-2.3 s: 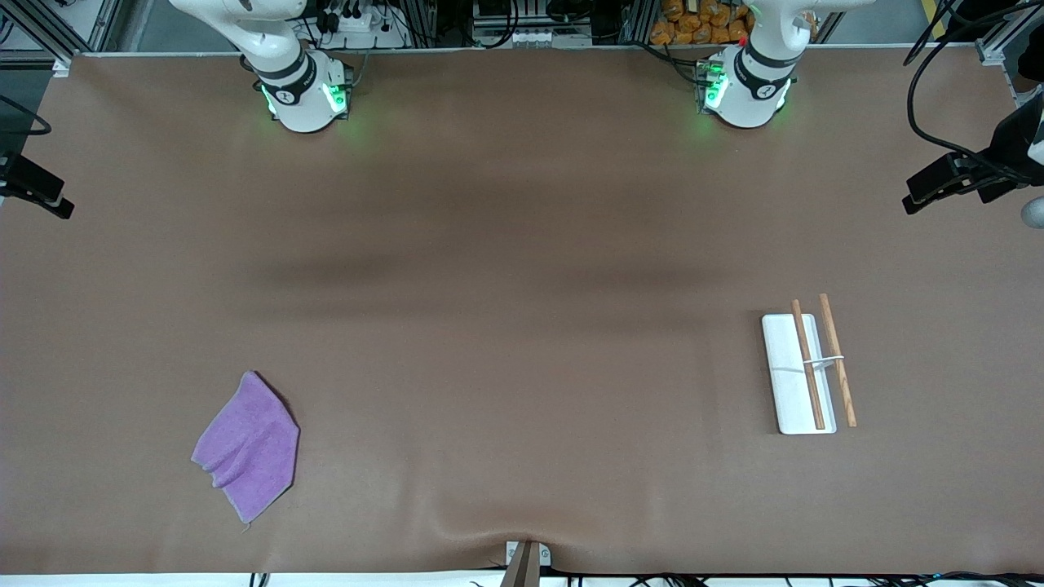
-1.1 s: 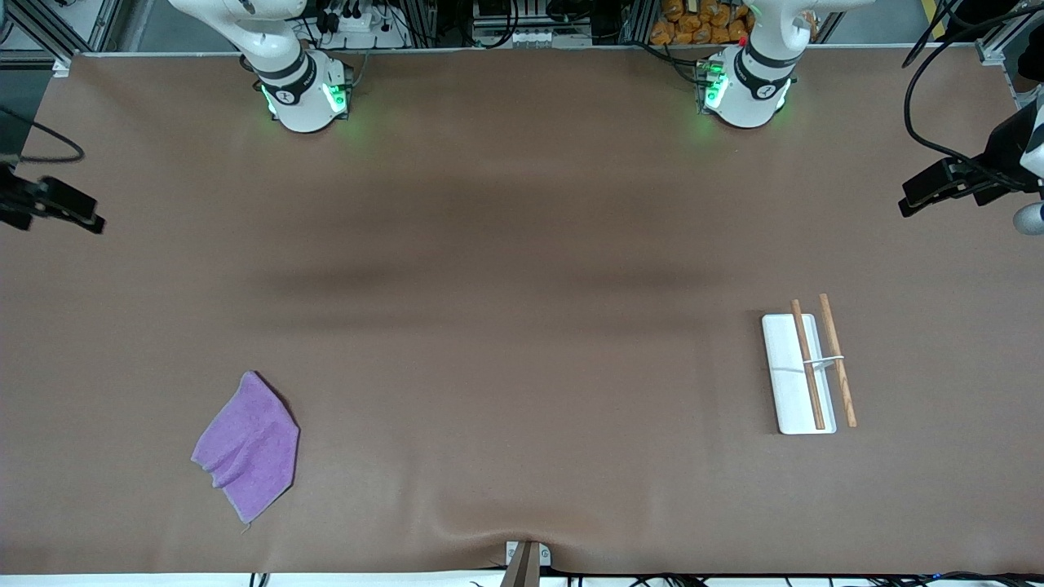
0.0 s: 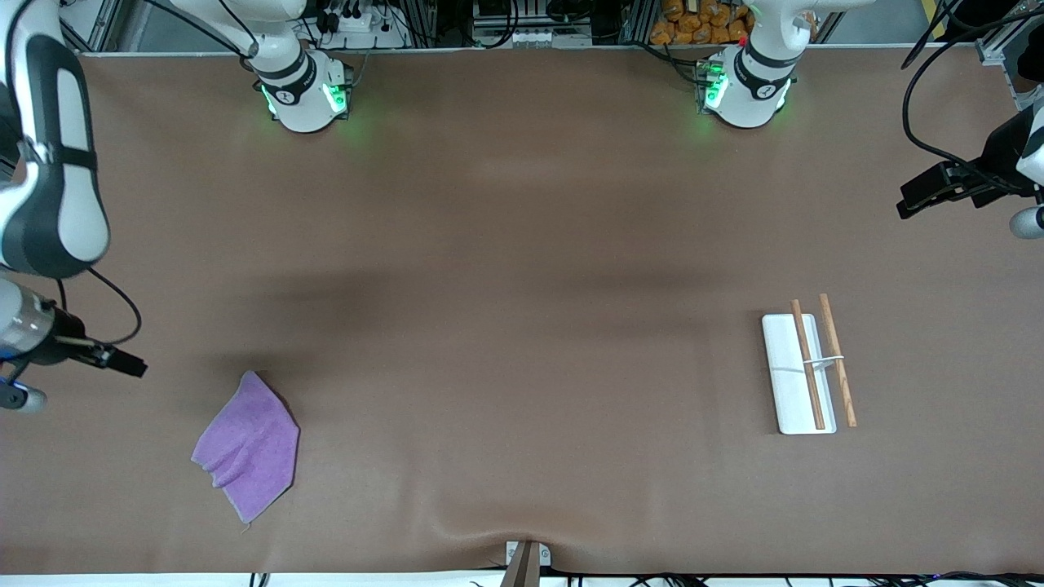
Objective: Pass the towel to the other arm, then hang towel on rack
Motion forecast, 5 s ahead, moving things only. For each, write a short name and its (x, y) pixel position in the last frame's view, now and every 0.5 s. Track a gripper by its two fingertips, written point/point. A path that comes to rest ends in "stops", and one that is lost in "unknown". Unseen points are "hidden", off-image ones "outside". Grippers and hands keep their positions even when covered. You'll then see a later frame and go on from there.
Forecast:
purple towel: (248, 445) (248, 445) (248, 445) (248, 445) (248, 445) (248, 445) (248, 448) (243, 457) (257, 452) (327, 418) (425, 374)
robot's left gripper: (903, 213)/(970, 202) (902, 213)/(969, 202) (900, 213)/(967, 203) (897, 214)/(964, 203) (897, 214)/(964, 203) (897, 214)/(964, 203) (897, 214)/(964, 203) (897, 214)/(964, 203) (895, 213)/(963, 203) (892, 216)/(959, 206) (881, 221)/(947, 212)
robot's right gripper: (92, 356)/(141, 372) (157, 398)/(202, 411) (222, 423)/(265, 430) (271, 415)/(315, 416) (250, 418)/(297, 414) (246, 415)/(292, 411) (264, 415)/(280, 414) (259, 426)/(260, 426) (209, 441)/(210, 441) (298, 417)/(299, 417) (417, 357)/(418, 357)

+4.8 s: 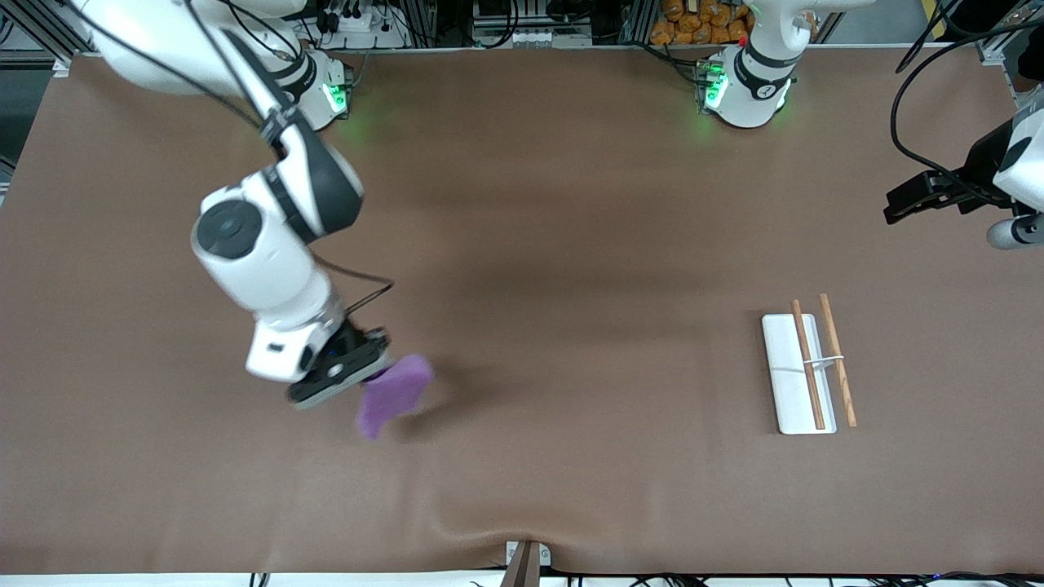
purple towel: (391, 393) (481, 341) (571, 288) (616, 264) stops
robot's left gripper: (889, 218)/(956, 208) (853, 234)/(917, 227) (812, 250)/(868, 243) (733, 286)/(776, 270) (673, 317)/(702, 292) (639, 341)/(659, 309) (616, 330)/(636, 297) (610, 322)/(630, 290) (608, 317)/(625, 288) (606, 313)/(622, 284) (607, 304)/(614, 291)
robot's right gripper: (368, 382)/(369, 381) (506, 303)/(507, 302) (615, 228)/(616, 228) (607, 248)/(608, 247) stops

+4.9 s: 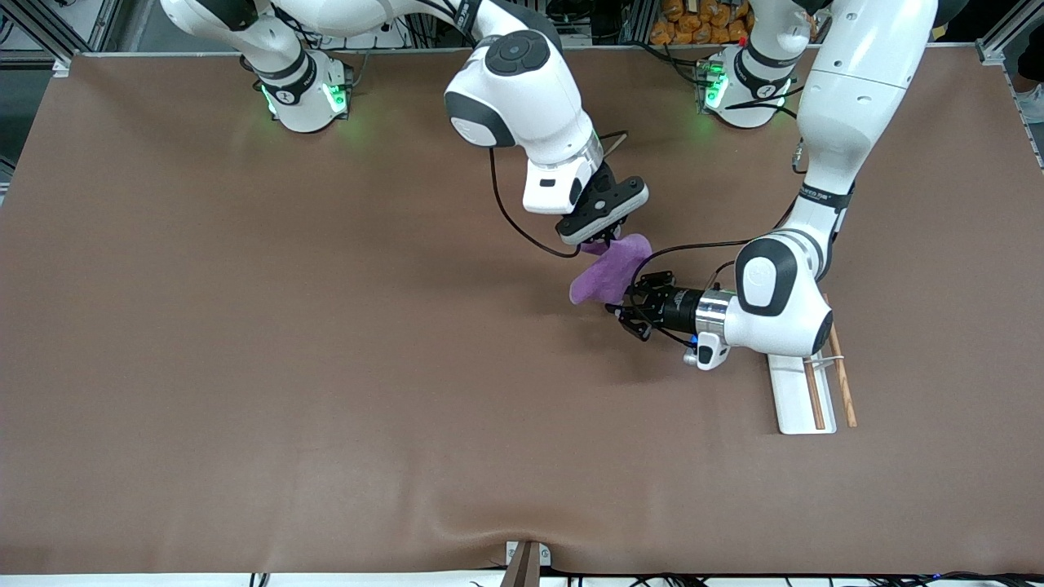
purple towel: (610, 269) (611, 271) (627, 282) (677, 302) (726, 322) (765, 330) (787, 338) (792, 342) (809, 340) (824, 337) (825, 336)
robot's left gripper: (606, 307)/(617, 288) (610, 300)/(611, 299) (636, 310)/(636, 309) (689, 307)/(690, 306) (758, 302)/(758, 301) (811, 310)/(812, 309) (826, 322)/(828, 322) (846, 328)/(847, 328) (902, 339)/(903, 339) stops
robot's right gripper: (610, 244)/(612, 243) (610, 244)/(612, 243) (605, 247)/(617, 240) (584, 256)/(629, 229) (564, 273)/(613, 247) (510, 291)/(561, 265) (396, 285)/(450, 258) (248, 272)/(310, 245) (125, 222)/(198, 209) (58, 203)/(128, 200) (41, 200)/(113, 199)

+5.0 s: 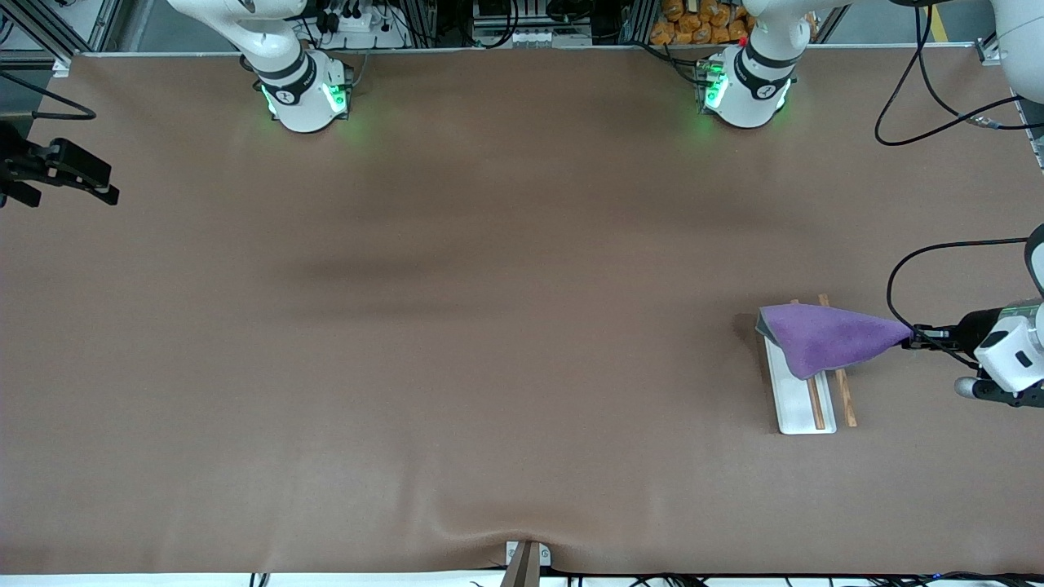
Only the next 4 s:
robot's left gripper: (905, 344)/(906, 344) (903, 351)/(904, 351) (899, 349)/(903, 350) (903, 346)/(933, 351) (976, 308)/(1022, 319) (985, 283)/outside (923, 239)/(993, 240) (877, 207)/(945, 206) (872, 197)/(939, 193)

